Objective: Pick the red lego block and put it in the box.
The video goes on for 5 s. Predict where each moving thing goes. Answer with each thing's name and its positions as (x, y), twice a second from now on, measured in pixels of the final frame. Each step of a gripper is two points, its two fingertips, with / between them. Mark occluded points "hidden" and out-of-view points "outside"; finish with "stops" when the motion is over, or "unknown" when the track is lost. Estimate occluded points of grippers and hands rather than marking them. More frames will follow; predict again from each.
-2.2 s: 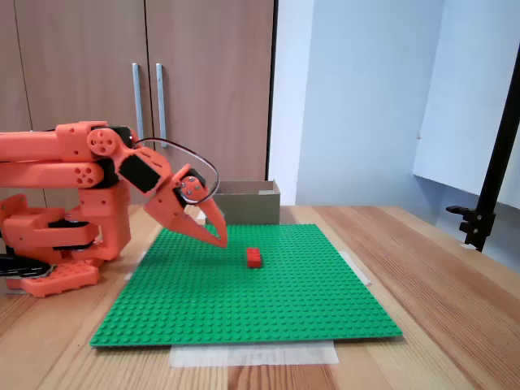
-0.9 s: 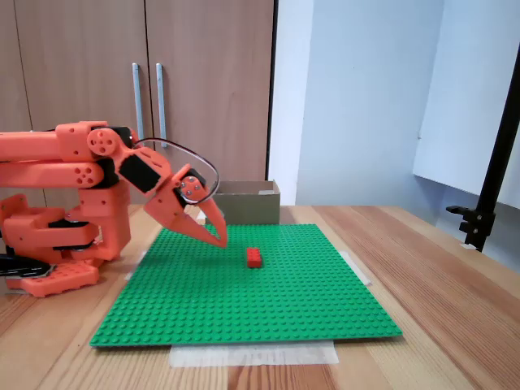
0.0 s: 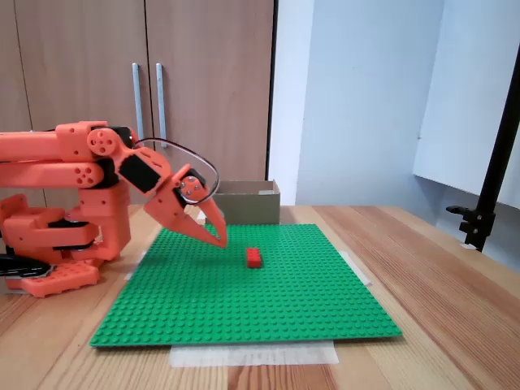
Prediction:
gripper: (216, 270)/(216, 270) (216, 270)/(216, 270) (216, 270)/(216, 270) (216, 270)/(216, 270) (216, 270)/(216, 270) (219, 261)/(219, 261) (230, 240)/(230, 240) (250, 226)/(250, 226) (253, 234)/(255, 233) (246, 247)/(273, 247) (247, 256)/(283, 255)

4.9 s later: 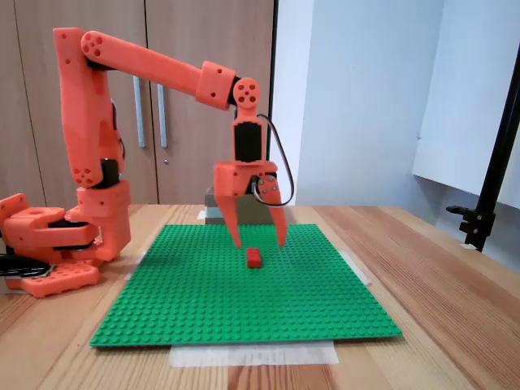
red lego block: (253, 258) (253, 258) (253, 258) (253, 258) (256, 258) (255, 254) (258, 239) (264, 206) (268, 157) (252, 145) (246, 161)
gripper: (246, 254)/(283, 254) (248, 261)/(283, 259) (243, 268)/(277, 267) (247, 269)/(274, 267) (253, 268)/(271, 266) (253, 268)/(264, 267) (255, 254)/(265, 253) (265, 216)/(274, 214) (272, 161)/(280, 157) (250, 147)/(256, 143) (240, 173)/(246, 170)

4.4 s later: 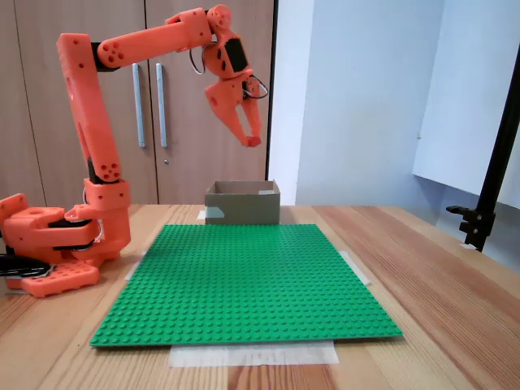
red lego block: (253, 141) (248, 158) (242, 175) (241, 184) (240, 186) hidden hidden hidden hidden hidden hidden
gripper: (254, 147)/(260, 143) (242, 166)/(247, 164) (242, 183)/(247, 181) (240, 190)/(245, 188) (240, 192)/(245, 190) (242, 191)/(251, 188) (242, 173)/(242, 173) (254, 156)/(255, 156) (256, 179)/(256, 179) (245, 207)/(245, 207) (233, 229)/(233, 229)

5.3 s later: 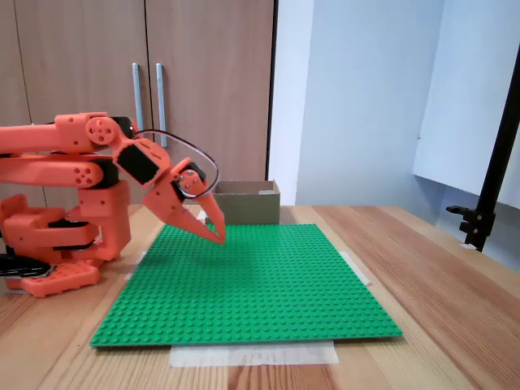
gripper: (226, 245)/(226, 245) (222, 255)/(222, 255) (216, 263)/(216, 263) (208, 272)/(209, 272) stops

